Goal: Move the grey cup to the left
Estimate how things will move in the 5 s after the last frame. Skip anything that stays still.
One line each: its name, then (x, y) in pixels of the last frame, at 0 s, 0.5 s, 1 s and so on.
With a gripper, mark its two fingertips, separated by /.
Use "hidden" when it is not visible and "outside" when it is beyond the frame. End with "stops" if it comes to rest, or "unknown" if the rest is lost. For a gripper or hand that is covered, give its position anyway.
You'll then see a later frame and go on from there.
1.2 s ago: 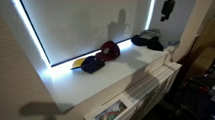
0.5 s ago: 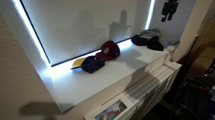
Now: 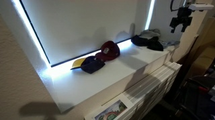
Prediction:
gripper: (182, 32)/(173, 33) (182, 31)/(171, 32) (192, 38)/(180, 36) (192, 37)/(180, 35) (192, 36)/(182, 31) (190, 36)/(181, 32) (184, 36)/(176, 32) (183, 38)/(175, 34) (183, 42)/(174, 38) (182, 46)/(173, 42) (181, 46)/(173, 42)

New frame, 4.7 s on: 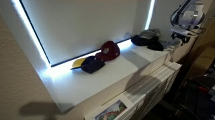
blue-grey cap: (168, 44) (168, 44) (168, 44) (168, 44) (165, 41) (155, 27) (145, 19) (129, 15) (117, 14) (121, 37) (128, 47)
gripper: (181, 46)/(173, 42) (182, 45)/(174, 41) (181, 46)/(174, 42) (178, 45)/(175, 43) (174, 37)/(173, 36) (164, 19)/(164, 18) (151, 7)/(150, 7) (133, 1)/(132, 1) outside outside/(114, 1) outside/(115, 3)

